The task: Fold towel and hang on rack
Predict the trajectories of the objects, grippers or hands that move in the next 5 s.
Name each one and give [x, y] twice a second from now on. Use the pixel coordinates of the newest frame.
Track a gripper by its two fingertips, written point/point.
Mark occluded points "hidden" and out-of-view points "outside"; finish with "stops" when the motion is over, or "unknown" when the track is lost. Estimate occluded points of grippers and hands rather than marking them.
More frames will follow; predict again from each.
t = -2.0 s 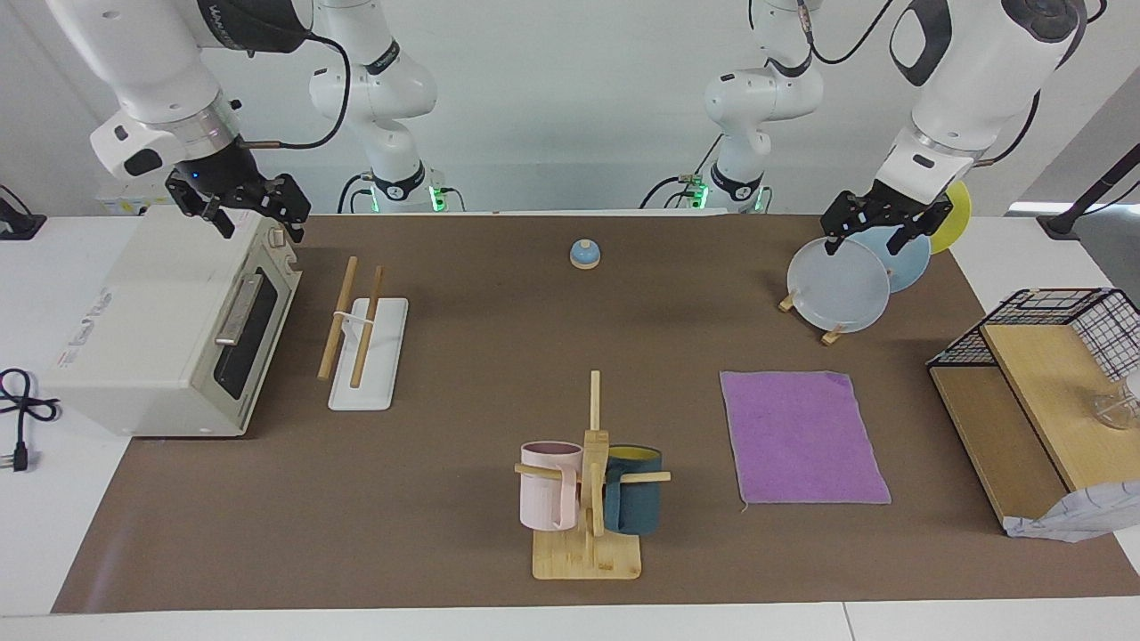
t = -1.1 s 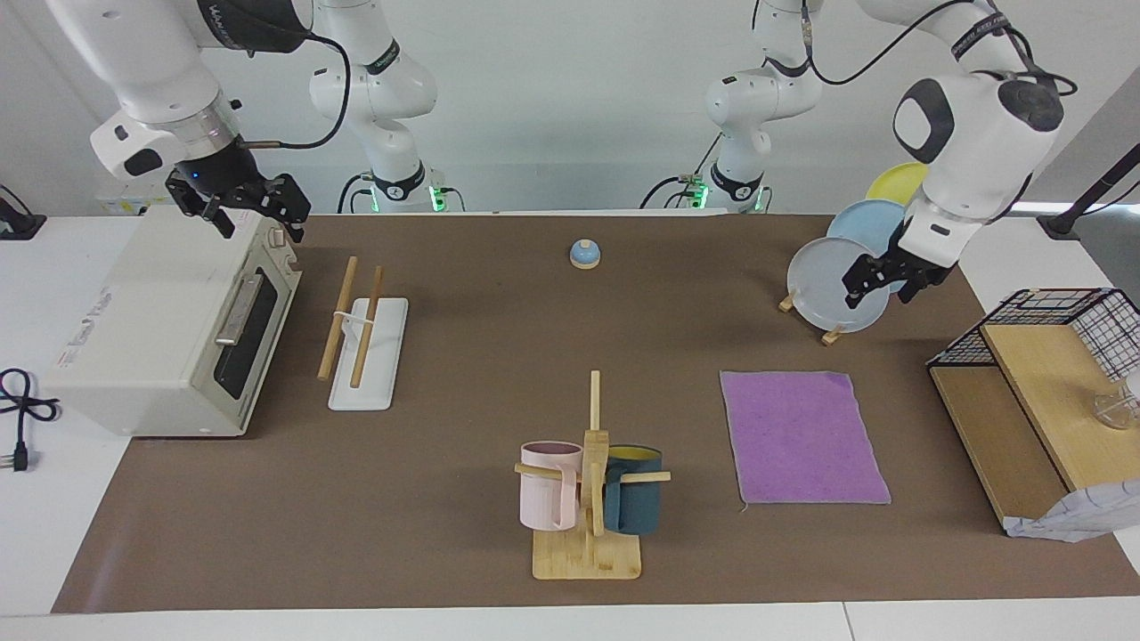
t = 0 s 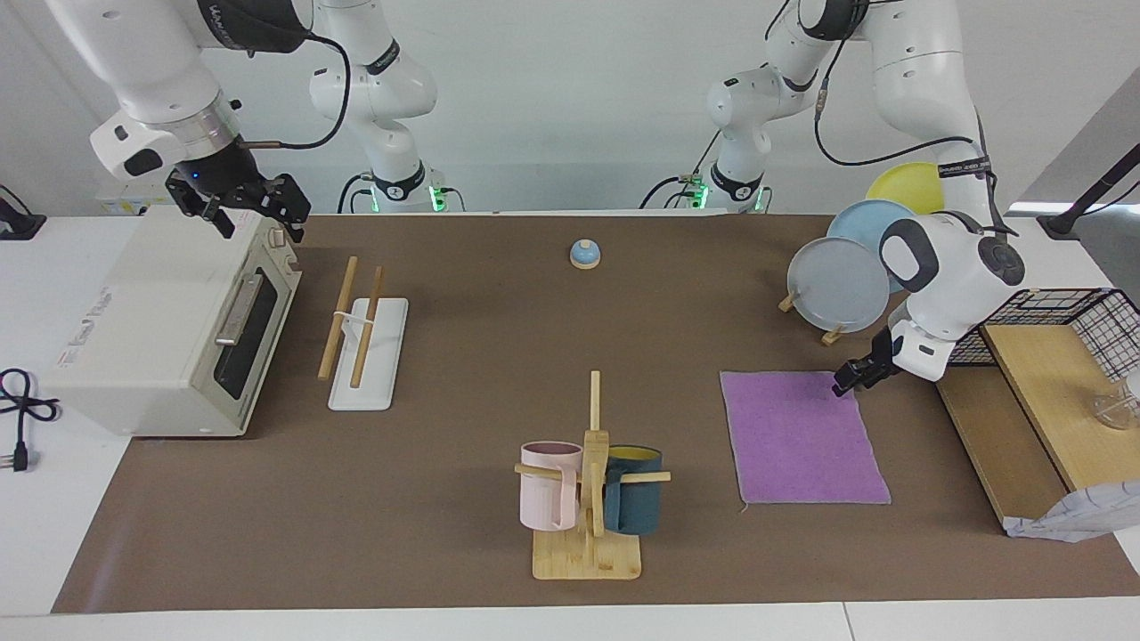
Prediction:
purple and grey towel: [803, 436] [803, 436] [803, 436] [803, 436] [803, 435] [795, 438] [747, 422] stops
robot's left gripper: [840, 394]/[868, 386] [840, 394]/[857, 388] [847, 391]/[848, 391] [848, 390]/[848, 389] [852, 387]/[852, 387] [816, 385]/[817, 385] [697, 368]/[698, 368] [694, 371]/[706, 371] [728, 372]/[773, 372] [724, 376]/[764, 377] [723, 376]/[756, 376]

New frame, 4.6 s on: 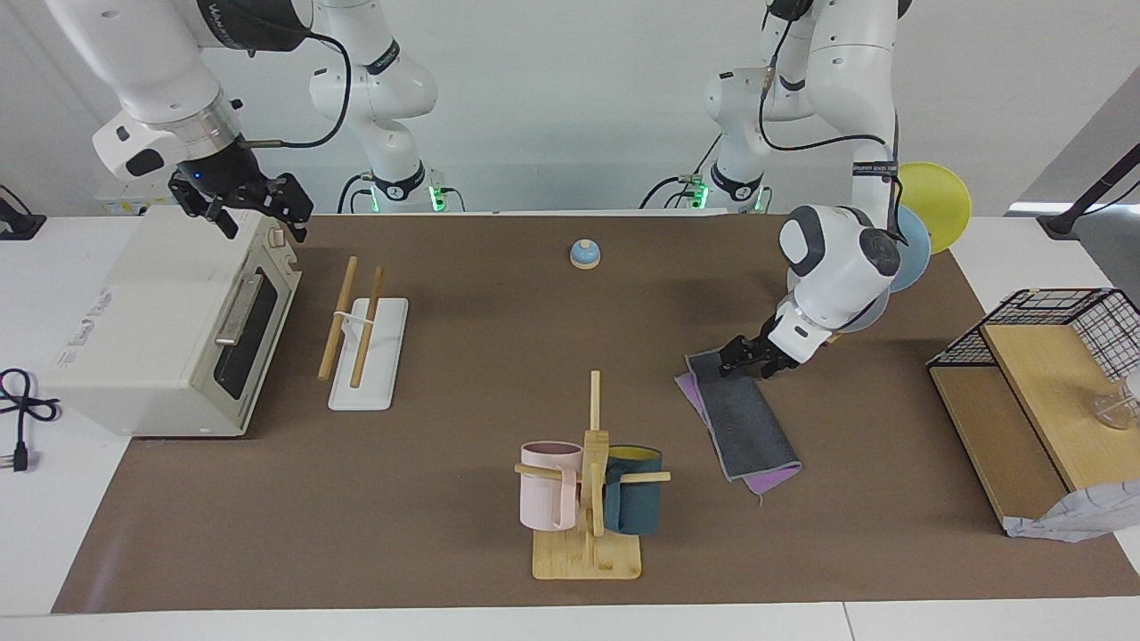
purple and grey towel: [741, 422] [741, 422] [741, 421] [743, 416] [738, 390] [695, 333] [640, 301] [594, 281] [579, 281] stops
robot's left gripper: [725, 376]/[764, 377] [722, 376]/[755, 377] [731, 380]/[741, 380] [736, 379]/[737, 379] [744, 356]/[744, 355] [708, 316]/[708, 316] [647, 276]/[647, 275] [605, 257]/[605, 256] [588, 255]/[588, 254] stops
robot's right gripper: [235, 233]/[300, 237] [235, 233]/[300, 237] [235, 233]/[300, 237] [235, 233]/[300, 237] [235, 233]/[300, 237] [236, 234]/[301, 237] [310, 240]/[363, 239] [449, 235]/[468, 257] [518, 225]/[525, 257] [539, 246]/[545, 280] [559, 268]/[564, 283]

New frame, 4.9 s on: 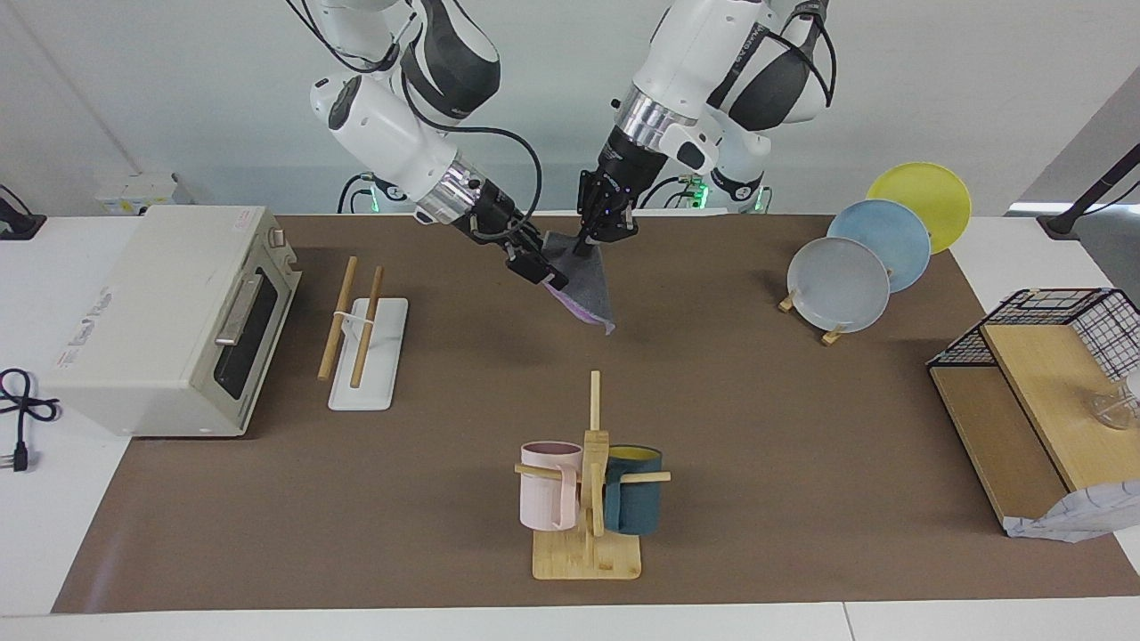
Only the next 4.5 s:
purple and grey towel: [577, 280] [576, 281] [568, 298] [476, 315] [381, 325] [340, 328] [351, 332] [362, 336] stops
robot's left gripper: [580, 253]/[580, 252] [577, 253]/[577, 252] [584, 263]/[574, 245] [642, 296]/[630, 260] [731, 322]/[741, 290] [776, 302]/[817, 285] [793, 258]/[849, 250] [826, 238]/[885, 232] stops
robot's right gripper: [557, 264]/[563, 285] [564, 275]/[564, 275] [561, 276]/[561, 276] [464, 297]/[465, 297] [349, 306]/[350, 307] [291, 304]/[293, 304] [276, 301]/[295, 303] [236, 283]/[296, 287] [215, 219]/[281, 223] [228, 234]/[295, 236]

